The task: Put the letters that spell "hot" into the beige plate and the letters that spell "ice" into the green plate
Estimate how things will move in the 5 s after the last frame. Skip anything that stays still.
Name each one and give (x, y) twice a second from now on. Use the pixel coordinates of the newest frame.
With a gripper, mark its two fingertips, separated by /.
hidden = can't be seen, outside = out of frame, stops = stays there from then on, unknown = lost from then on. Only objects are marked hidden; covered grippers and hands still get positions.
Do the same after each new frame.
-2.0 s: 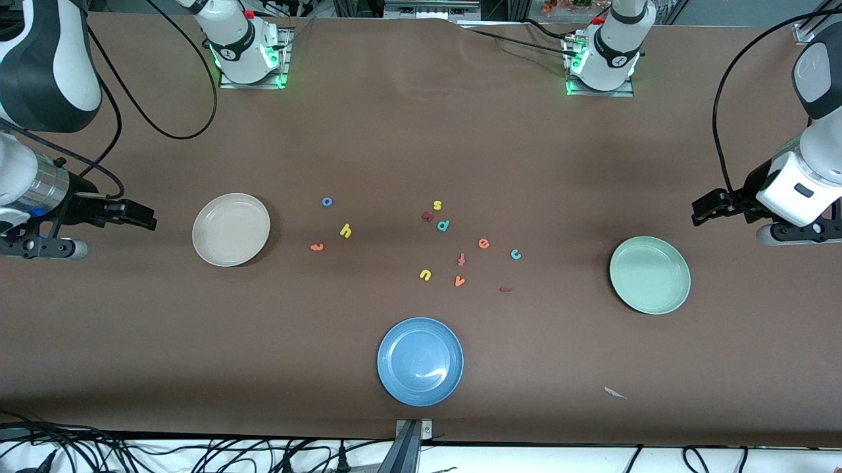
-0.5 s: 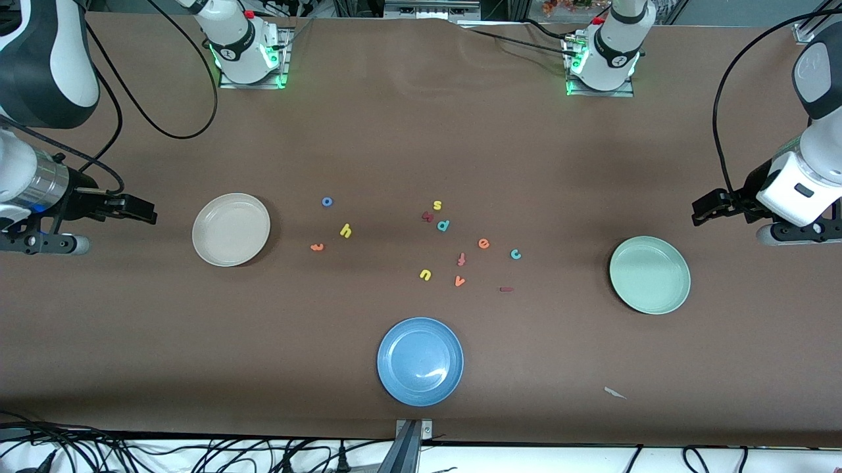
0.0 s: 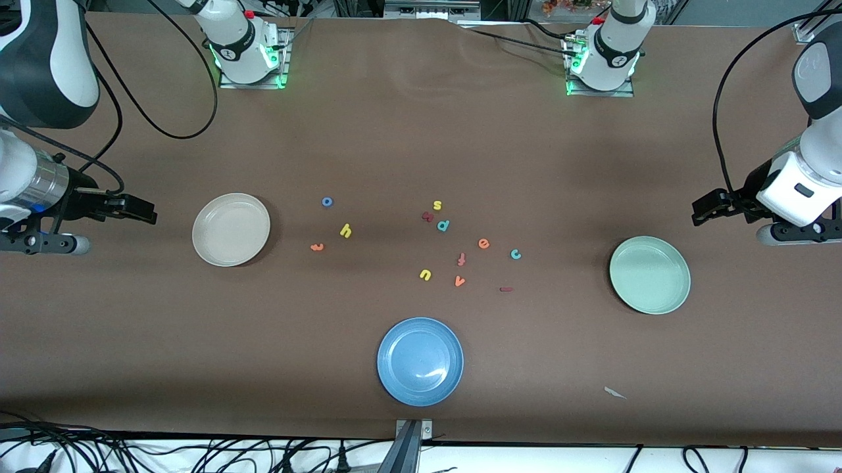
robot's right gripper: (108, 218)/(154, 220) (109, 217)/(155, 220) (110, 217)/(156, 220) (113, 217)/(159, 219) (114, 217)/(159, 219) (117, 216)/(163, 218) (118, 216)/(164, 218) (124, 216)/(169, 218) (131, 217)/(177, 217) stops

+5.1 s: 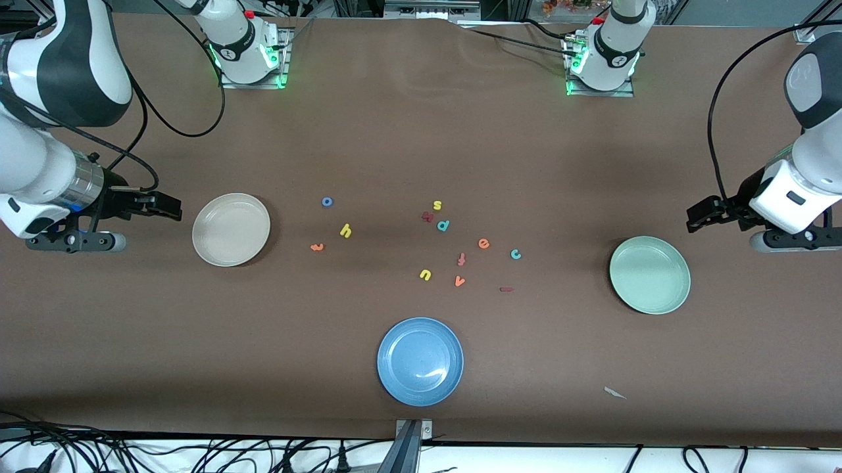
robot's left gripper: (690, 228)/(738, 226) (645, 242)/(690, 239) (584, 253)/(625, 246) (537, 257)/(574, 248) (515, 257)/(550, 247) (506, 257)/(539, 247) (504, 254)/(533, 246) (504, 252)/(528, 246) (505, 253)/(525, 247) stops
robot's right gripper: (132, 216)/(178, 217) (133, 216)/(179, 216) (134, 216)/(180, 216) (179, 215)/(223, 219) (259, 210)/(300, 217) (291, 208)/(327, 210) (305, 204)/(337, 203) (312, 206)/(337, 205) (314, 206)/(337, 205) (318, 207)/(333, 206) (320, 205)/(336, 204)

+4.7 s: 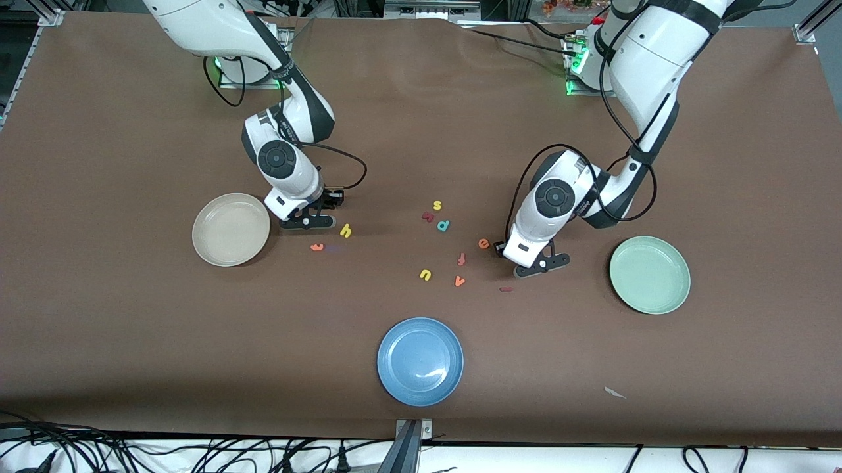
robot's left gripper: (506, 254)/(523, 250) (507, 255)/(521, 251) (508, 256)/(520, 252) (509, 256)/(519, 253) (510, 256)/(519, 253) (529, 264)/(538, 261) (581, 273)/(591, 272) (633, 270)/(643, 271) (645, 267)/(664, 271) (614, 271)/(651, 274) (554, 278)/(590, 273)
robot's right gripper: (318, 207)/(333, 206) (321, 205)/(335, 204) (323, 205)/(333, 205) (312, 204)/(323, 204) (234, 217)/(245, 216) (210, 230)/(220, 229) (204, 236)/(237, 234) (267, 233)/(301, 234) (295, 245)/(327, 244) (304, 245)/(330, 245) (307, 247)/(328, 247)

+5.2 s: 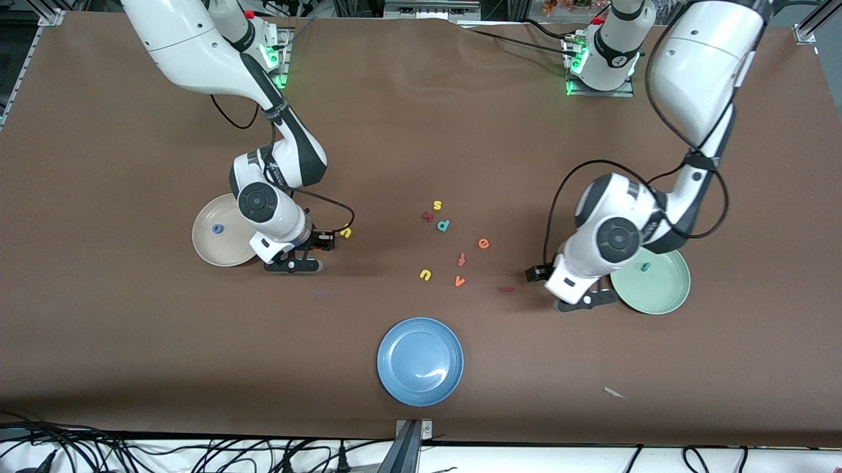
robot's left gripper: (535, 277)/(570, 270) (508, 282)/(541, 272) (497, 291)/(527, 280) (498, 294)/(523, 284) (495, 291)/(516, 283) (497, 291)/(515, 284) (498, 291)/(513, 285) stops
robot's right gripper: (307, 247)/(328, 247) (309, 248)/(326, 248) (312, 248)/(324, 248) (305, 249)/(317, 249) (245, 234)/(258, 235) (235, 227)/(249, 227) (224, 227)/(260, 230) (299, 222)/(332, 232) (321, 227)/(350, 240) (330, 224)/(356, 237) (334, 222)/(359, 234)

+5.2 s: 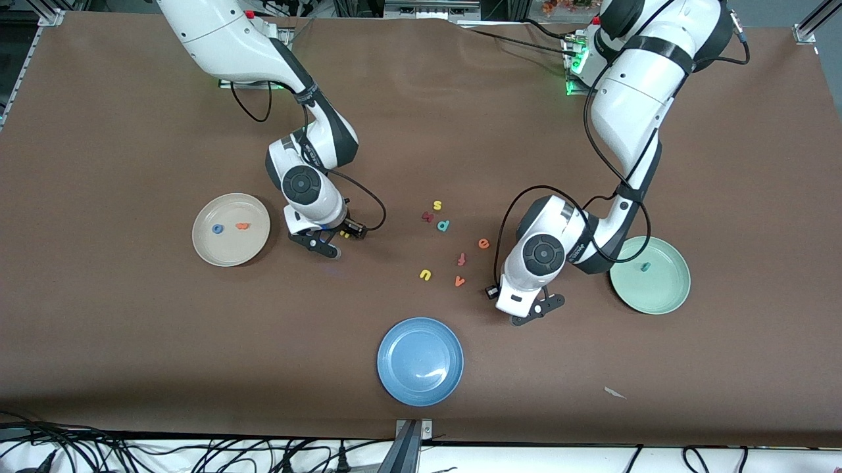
yellow letter h: (346, 231) (346, 231) hidden hidden hidden hidden hidden hidden (234, 210) stops
robot's left gripper: (502, 290)/(508, 287) (503, 290)/(506, 288) (507, 294)/(510, 292) (537, 292)/(541, 290) (602, 278)/(606, 278) (638, 272)/(642, 272) (632, 270)/(646, 270) (594, 267)/(631, 266) (534, 253)/(569, 247) (484, 243)/(517, 235) (475, 239)/(506, 232)
robot's right gripper: (335, 224)/(358, 234) (342, 228)/(355, 234) (340, 231)/(351, 236) (342, 233)/(350, 236) (313, 239)/(322, 243) (235, 238)/(245, 240) (217, 220)/(226, 220) (224, 215)/(235, 216) (205, 218)/(238, 219) (161, 227)/(203, 228) (137, 233)/(181, 235)

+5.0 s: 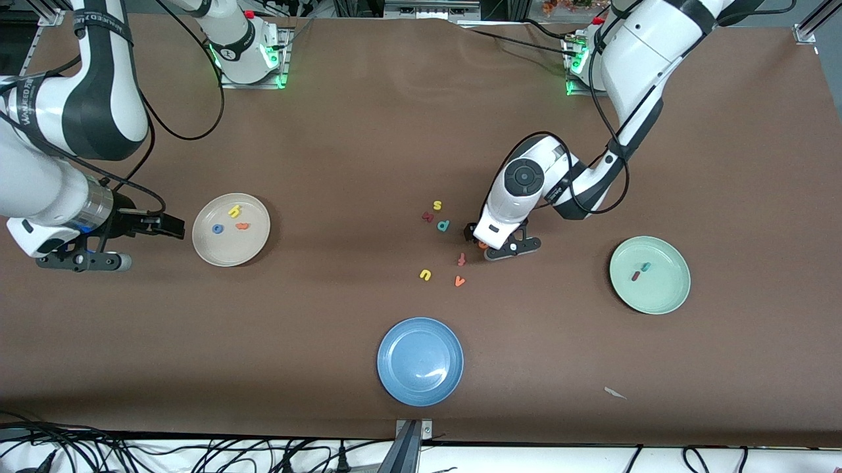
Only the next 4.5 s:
robot's left gripper: (475, 239)/(506, 232) (474, 243)/(501, 237) (471, 243)/(495, 237) (474, 246)/(493, 241) (476, 246)/(492, 242) (478, 246)/(490, 242) (478, 245)/(488, 242) (493, 250)/(503, 247) (556, 266)/(568, 264) (618, 272)/(630, 272)
robot's right gripper: (137, 233)/(181, 235) (136, 234)/(179, 236) (118, 232)/(163, 234) (122, 230)/(167, 234) (111, 227)/(158, 231) (82, 197)/(133, 202) (101, 205)/(148, 210) (121, 221)/(167, 224) (129, 221)/(175, 224) (147, 233)/(191, 235)

